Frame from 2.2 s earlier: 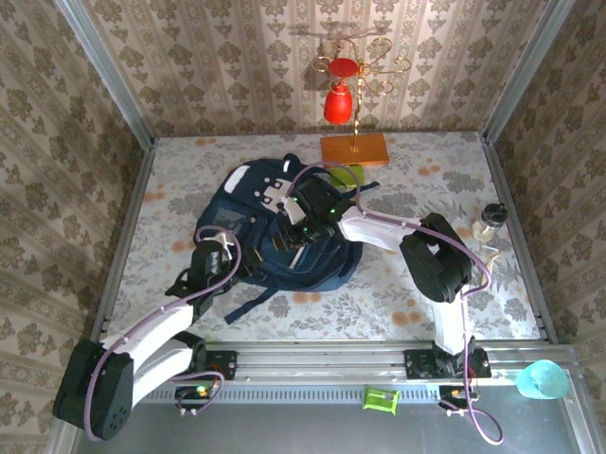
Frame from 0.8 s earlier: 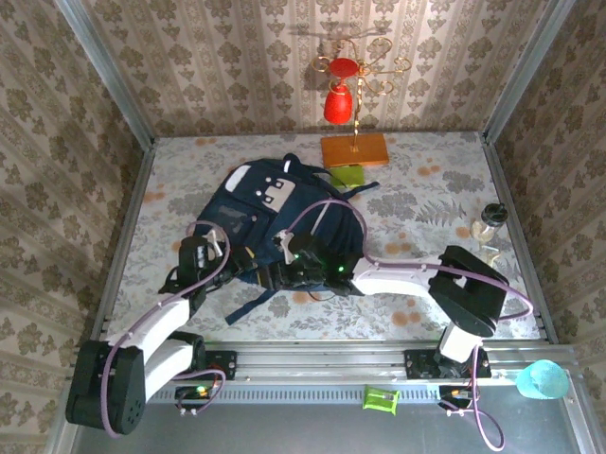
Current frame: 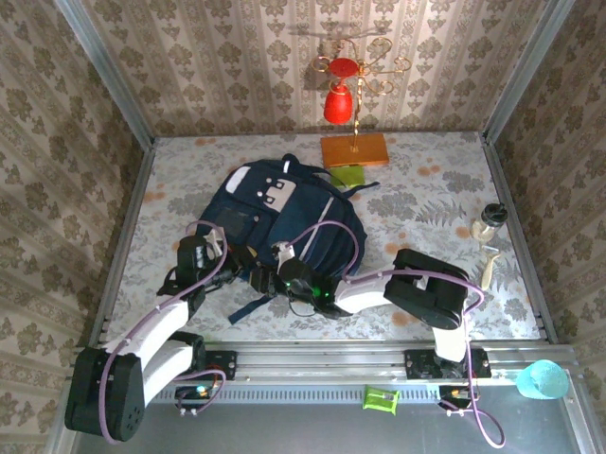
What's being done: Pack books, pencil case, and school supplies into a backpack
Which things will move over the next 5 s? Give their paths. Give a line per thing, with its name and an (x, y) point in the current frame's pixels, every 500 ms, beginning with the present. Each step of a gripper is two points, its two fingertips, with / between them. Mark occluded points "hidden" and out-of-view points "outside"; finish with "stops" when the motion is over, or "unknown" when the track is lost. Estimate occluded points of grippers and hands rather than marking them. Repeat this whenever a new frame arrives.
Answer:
left gripper: (255, 253)/(255, 263) (256, 251)/(255, 262) (256, 250)/(255, 261) (259, 252)/(256, 262) (259, 253)/(255, 264) (248, 252)/(246, 260) (243, 245)/(244, 253) (267, 242)/(270, 262) (292, 248)/(302, 277) (289, 251)/(297, 272) (287, 254)/(291, 268)
right gripper: (253, 272)/(255, 287) (251, 270)/(253, 285) (251, 268)/(252, 283) (263, 269)/(265, 288) (278, 275)/(281, 296) (310, 275)/(310, 296) (316, 270)/(321, 288) (312, 264)/(321, 281) (312, 259)/(319, 272) (318, 252)/(324, 265) (323, 245)/(329, 258)

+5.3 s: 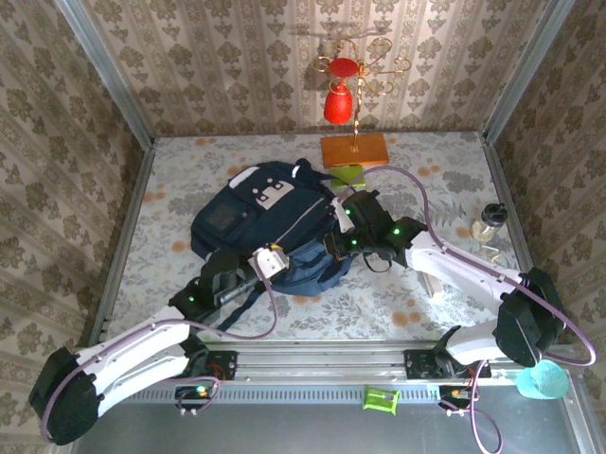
navy blue backpack: (274, 227) (274, 229) (274, 229) (274, 227) (272, 229) (272, 230) (269, 231) (261, 232) (255, 236) stops
left gripper: (285, 255)/(288, 265) (296, 253)/(300, 267) (302, 252)/(306, 268) (287, 254)/(288, 264) (295, 245)/(302, 268) (299, 248)/(304, 267) (290, 254)/(291, 264) (273, 254)/(274, 264) (291, 253)/(294, 266) (281, 251)/(283, 262) (271, 250)/(272, 262)
right gripper: (326, 240)/(331, 253) (322, 242)/(327, 255) (320, 243)/(325, 256) (327, 237)/(332, 253) (318, 243)/(324, 257) (317, 246)/(322, 259) (324, 238)/(330, 254) (315, 231)/(322, 246) (298, 242)/(306, 255) (302, 240)/(309, 254) (304, 232)/(311, 247)

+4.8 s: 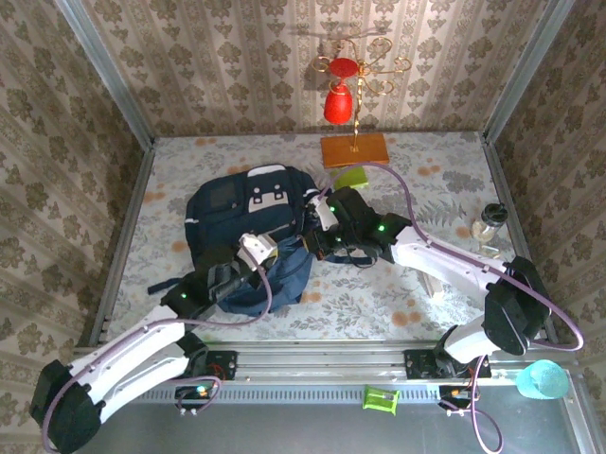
left gripper: (276, 250)/(276, 260) (265, 250)/(265, 264) (266, 251)/(266, 266) (263, 245)/(275, 267) (253, 233)/(265, 253) (239, 217)/(243, 228) (231, 199)/(234, 210) (235, 203)/(237, 215) (240, 213)/(241, 226) (243, 219)/(244, 231) (244, 221)/(245, 233)
right gripper: (304, 239)/(312, 253) (305, 221)/(311, 236) (304, 210)/(309, 225) (309, 208)/(314, 223) (305, 212)/(310, 227) (296, 221)/(299, 235) (302, 232)/(309, 246) (299, 242)/(307, 255) (292, 252)/(302, 263) (289, 257)/(299, 267) (288, 257)/(298, 268)

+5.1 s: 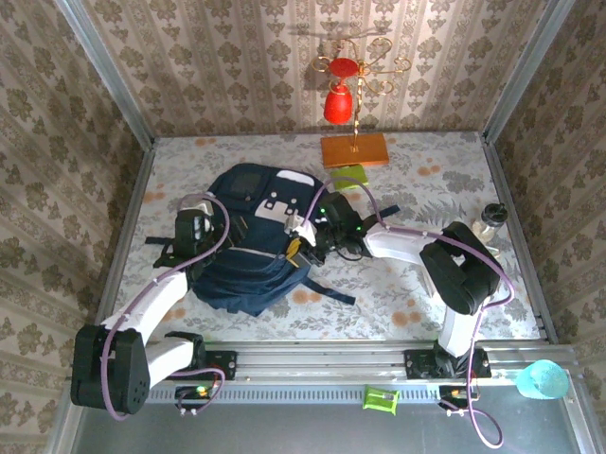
navy blue backpack: (258, 237) (259, 237) (260, 236) (260, 236) (260, 236) (261, 236) (261, 236) (262, 236) (264, 236) (269, 234) (274, 229)
left gripper: (244, 221)/(245, 234) (244, 221)/(245, 234) (244, 221)/(245, 234) (244, 221)/(245, 234) (245, 221)/(246, 234) (246, 222)/(247, 234) (246, 222)/(247, 234) (247, 223)/(248, 235) (253, 229)/(254, 241) (265, 229)/(265, 242) (269, 228)/(268, 241)
right gripper: (288, 257)/(297, 268) (285, 260)/(295, 270) (283, 263)/(292, 273) (283, 265)/(291, 274) (284, 266)/(292, 275) (283, 270)/(292, 280) (283, 274)/(292, 284) (283, 278)/(293, 288) (288, 275)/(298, 287) (284, 273)/(294, 284) (275, 267)/(282, 278)

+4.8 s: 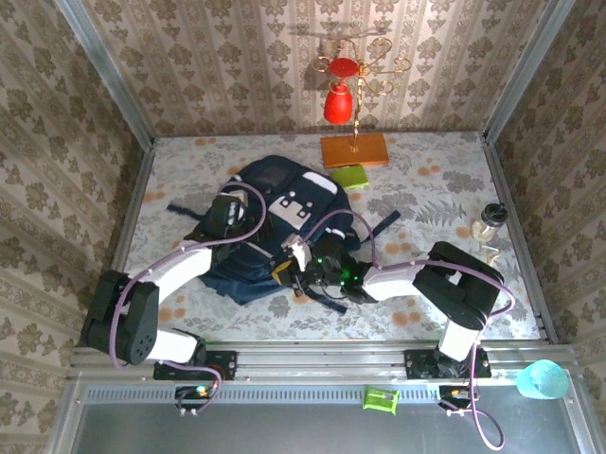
navy blue backpack: (275, 230) (273, 228) (272, 226) (271, 226) (271, 226) (270, 226) (273, 225) (279, 223) (285, 223) (281, 216) (279, 211)
left gripper: (271, 219)/(270, 233) (267, 240)/(266, 254) (263, 261)/(263, 275) (264, 266)/(263, 280) (265, 268)/(264, 281) (267, 269)/(265, 282) (263, 266)/(261, 278) (255, 261)/(254, 273) (249, 263)/(247, 278) (246, 270)/(242, 290) (244, 261)/(239, 279)
right gripper: (274, 274)/(282, 286) (276, 255)/(282, 268) (279, 236)/(281, 250) (279, 232)/(282, 246) (278, 233)/(282, 245) (278, 234)/(283, 245) (279, 233)/(285, 244) (285, 232)/(290, 243) (295, 229)/(299, 240) (288, 214)/(291, 224) (286, 208)/(289, 218)

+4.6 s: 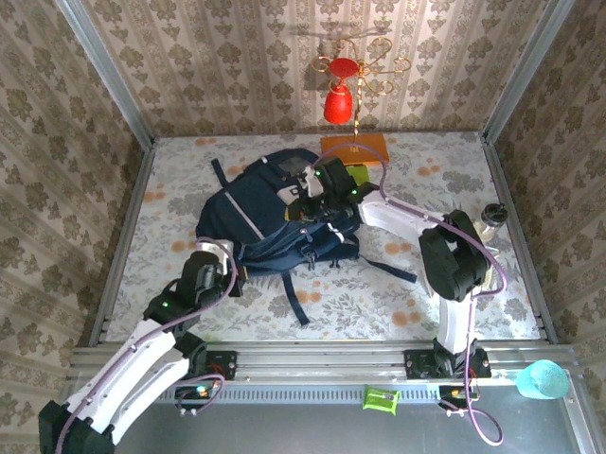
left gripper: (245, 271)/(241, 293) (243, 258)/(239, 275) (252, 243)/(248, 262) (253, 243)/(249, 262) (255, 246)/(251, 267) (257, 251)/(253, 271) (259, 256)/(255, 275) (263, 260)/(259, 279) (266, 262)/(262, 281) (264, 263)/(260, 281) (261, 263)/(257, 282)
right gripper: (286, 210)/(289, 220) (286, 207)/(289, 218) (286, 207)/(289, 218) (288, 206)/(291, 217) (288, 206)/(291, 217) (295, 203)/(297, 214) (302, 199)/(304, 212) (294, 212)/(295, 226) (286, 226)/(288, 240) (300, 230)/(302, 242) (319, 225)/(321, 237)

